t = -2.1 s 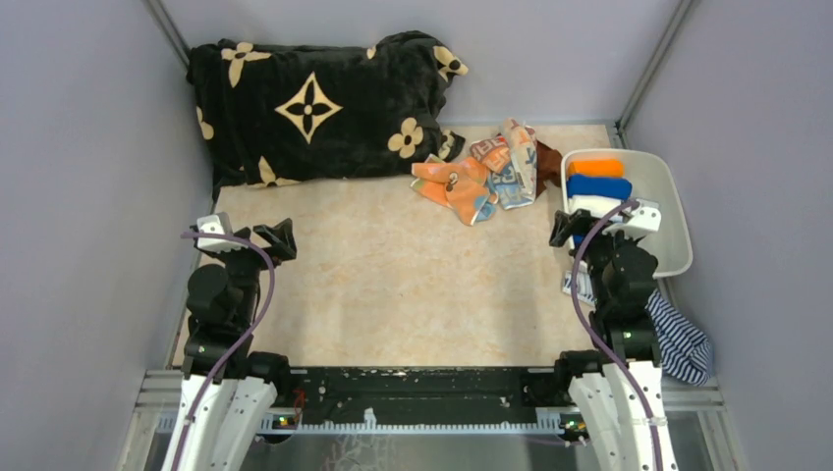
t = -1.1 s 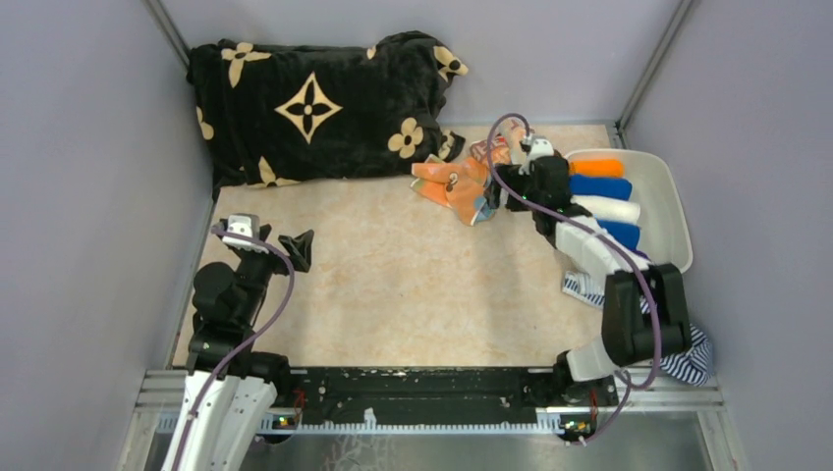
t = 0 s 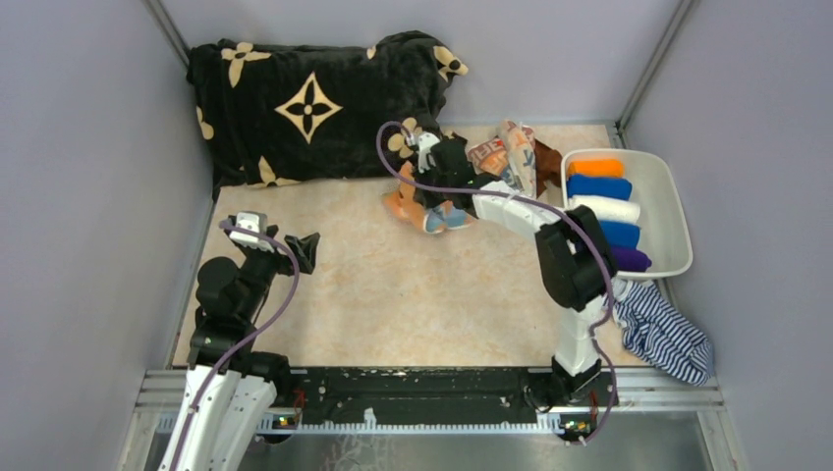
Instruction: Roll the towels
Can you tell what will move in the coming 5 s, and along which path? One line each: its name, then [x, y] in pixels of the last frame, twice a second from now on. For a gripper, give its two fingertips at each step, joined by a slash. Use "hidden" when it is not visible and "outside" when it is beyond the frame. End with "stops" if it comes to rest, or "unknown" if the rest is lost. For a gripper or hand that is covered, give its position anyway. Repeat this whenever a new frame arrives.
orange polka-dot towel: [428, 202] [411, 186] [434, 255] stops
robot's left gripper: [279, 226]/[316, 233] [296, 229]/[329, 237] [328, 241]/[352, 247] [385, 250]/[412, 260] [413, 231]/[426, 239] [412, 240]/[425, 250] [412, 246]/[417, 250] [386, 237]/[389, 238] [359, 248]/[367, 249] [382, 256]/[400, 267] [371, 247]/[390, 258]
robot's right gripper: [415, 197]/[416, 197] [413, 187]/[418, 184] [415, 253]/[436, 240] [468, 264]/[498, 257] [495, 261]/[526, 265] [494, 261]/[525, 265] [495, 261]/[526, 266] [496, 268]/[527, 273] stops

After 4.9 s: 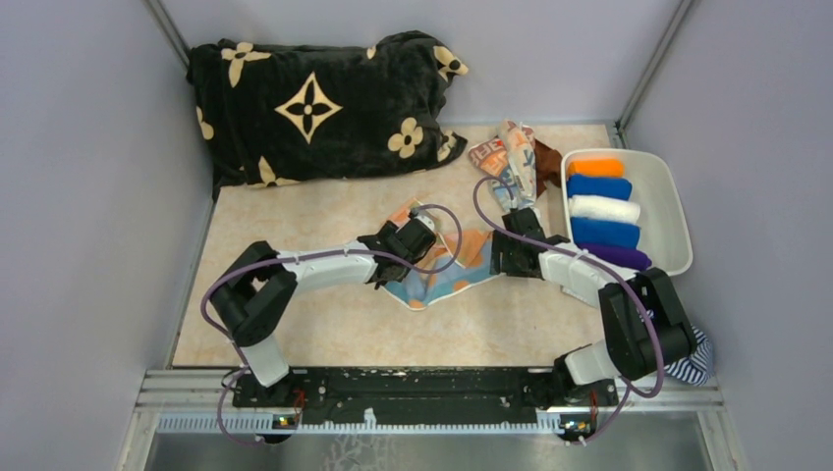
orange polka-dot towel: [433, 258] [426, 258] [418, 258] [418, 258] [418, 258] [417, 257] [414, 257] [411, 249] [403, 188] [410, 198] [415, 262]
robot's left gripper: [374, 250]/[393, 263] [331, 252]/[355, 255] [327, 259]/[348, 253] [330, 270]/[344, 264] [339, 268]/[345, 265] [336, 260]/[336, 260] [332, 264]/[332, 264] [324, 258]/[324, 258] [298, 146]/[298, 146] [283, 179]/[283, 179] [297, 219]/[297, 219]
robot's right gripper: [496, 269]/[523, 271] [496, 267]/[522, 269] [494, 267]/[520, 269] [493, 268]/[520, 270] [493, 268]/[520, 270] [498, 262]/[520, 263] [503, 270]/[512, 270] [513, 267]/[513, 267] [539, 154]/[540, 154] [548, 189]/[549, 189] [542, 223]/[543, 223]

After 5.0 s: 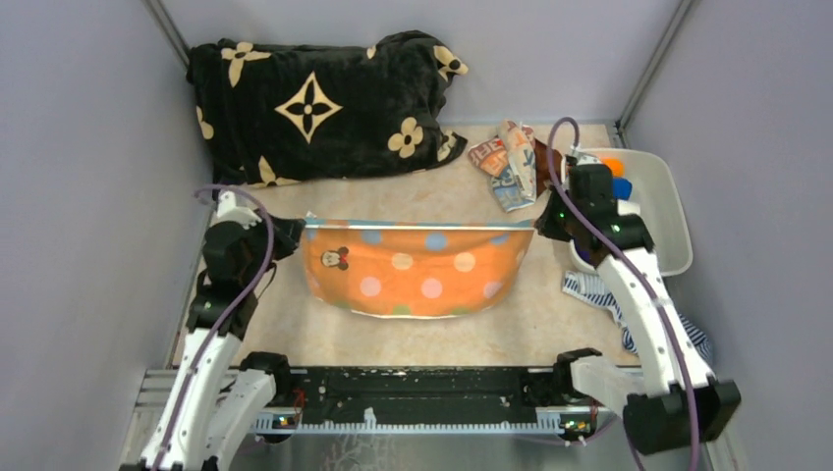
orange polka-dot towel: [415, 267] [420, 256] [422, 250] [422, 259] [422, 261] [422, 261] [422, 261] [422, 261] [419, 263] stops
robot's left gripper: [300, 221]/[300, 221] [325, 212]/[325, 212] [320, 221]/[320, 221] [320, 260]/[320, 260] [324, 279]/[324, 279] [311, 281]/[323, 269] [320, 249]/[332, 241] [330, 252]/[333, 250] [323, 256]/[326, 253] [320, 258]/[323, 256] [315, 261]/[329, 251]
robot's right gripper: [541, 223]/[542, 224] [522, 210]/[523, 210] [524, 231]/[524, 231] [526, 267]/[527, 267] [524, 276]/[525, 277] [523, 266]/[538, 271] [507, 233]/[522, 238] [497, 236]/[509, 241] [499, 240]/[512, 245] [503, 262]/[515, 268] [511, 253]/[527, 258]

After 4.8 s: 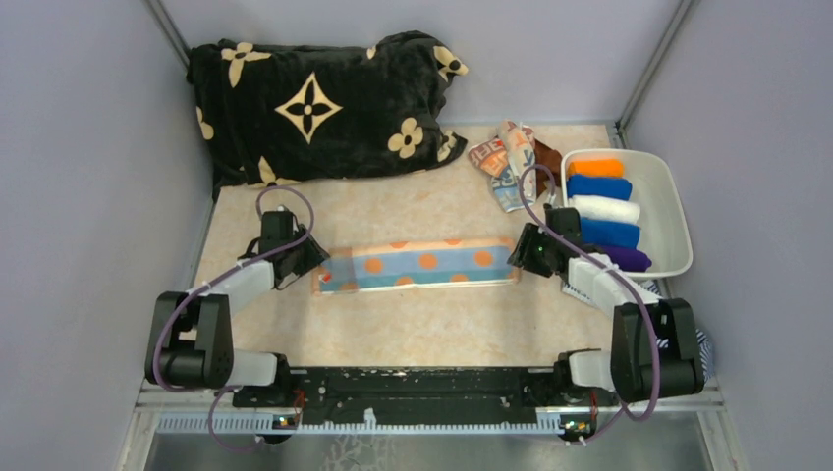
orange polka-dot towel: [415, 265] [415, 265] [425, 265] [435, 264] [443, 261] [446, 259] [436, 264] [431, 267] stops
robot's left gripper: [317, 261]/[326, 255] [309, 257]/[328, 246] [303, 256]/[326, 247] [305, 258]/[328, 250] [328, 270]/[347, 261] [361, 278]/[375, 271] [376, 275]/[382, 272] [380, 277]/[383, 276] [381, 278]/[384, 276] [358, 278]/[372, 273] [389, 263]/[401, 261]
robot's right gripper: [510, 261]/[524, 266] [512, 255]/[525, 257] [508, 262]/[516, 262] [514, 260]/[515, 260] [551, 220]/[551, 220] [466, 241]/[467, 241] [422, 260]/[423, 260] [396, 263]/[397, 263] [386, 272]/[390, 271] [396, 261]/[414, 257] [446, 256]/[462, 257]

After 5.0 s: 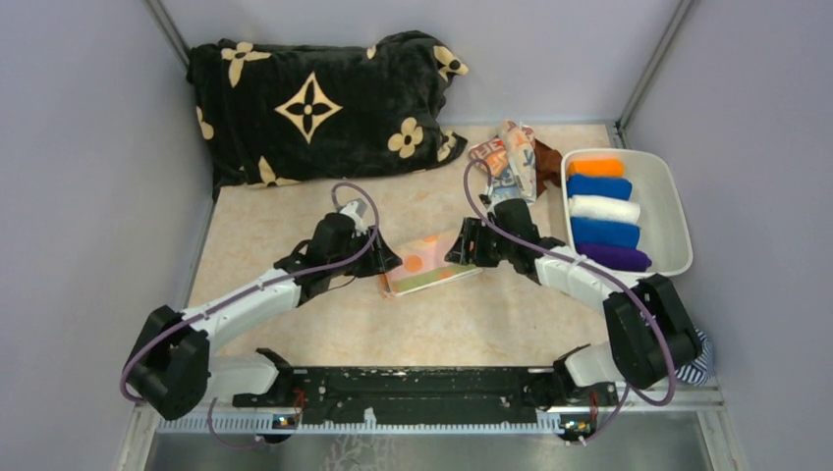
orange polka-dot towel: [428, 264] [426, 263] [424, 264] [420, 266] [407, 272] [398, 276] [400, 275] [409, 269] [409, 269] [410, 266] [406, 260]
robot's left gripper: [386, 262]/[399, 260] [381, 281]/[388, 278] [380, 253]/[389, 248] [372, 262]/[377, 258] [375, 238]/[385, 233] [345, 245]/[364, 237] [344, 284]/[361, 275] [383, 238]/[398, 231] [377, 237]/[395, 232] [392, 272]/[408, 271] [379, 254]/[399, 252]
robot's right gripper: [446, 256]/[463, 258] [457, 259]/[468, 264] [453, 223]/[462, 227] [447, 232]/[455, 238] [446, 254]/[456, 258] [438, 277]/[454, 275] [438, 275]/[454, 271] [422, 312]/[437, 308] [425, 300]/[443, 292] [412, 302]/[425, 293] [394, 307]/[407, 295]

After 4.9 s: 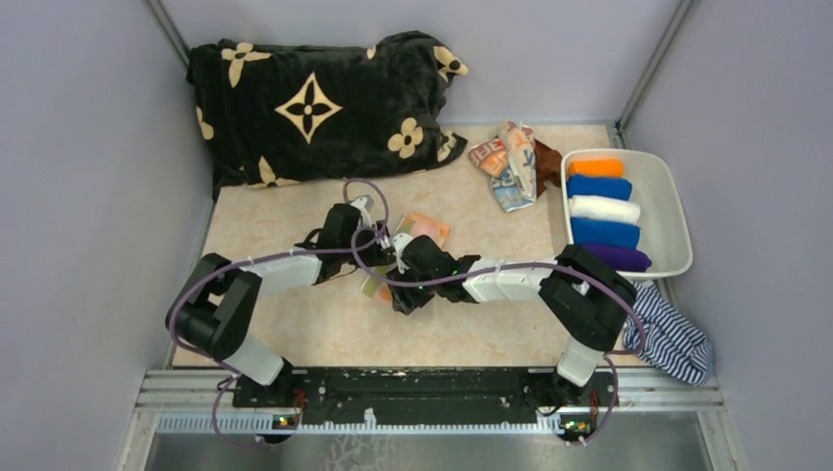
robot's left gripper: [382, 256]/[401, 254] [340, 260]/[365, 248] [325, 289]/[347, 271] [341, 305]/[359, 285] [362, 305]/[373, 289] [367, 291]/[368, 290] [348, 293]/[361, 279] [347, 306]/[362, 294] [356, 298]/[368, 290] [361, 290]/[371, 282] [367, 284]/[375, 278]
robot's right gripper: [394, 306]/[407, 295] [394, 310]/[405, 293] [395, 313]/[402, 301] [395, 305]/[395, 305] [393, 308]/[394, 308] [391, 309]/[392, 309] [396, 309]/[397, 308] [396, 307]/[397, 307] [397, 306]/[397, 306] [397, 304]/[403, 304] [392, 297]/[404, 291]

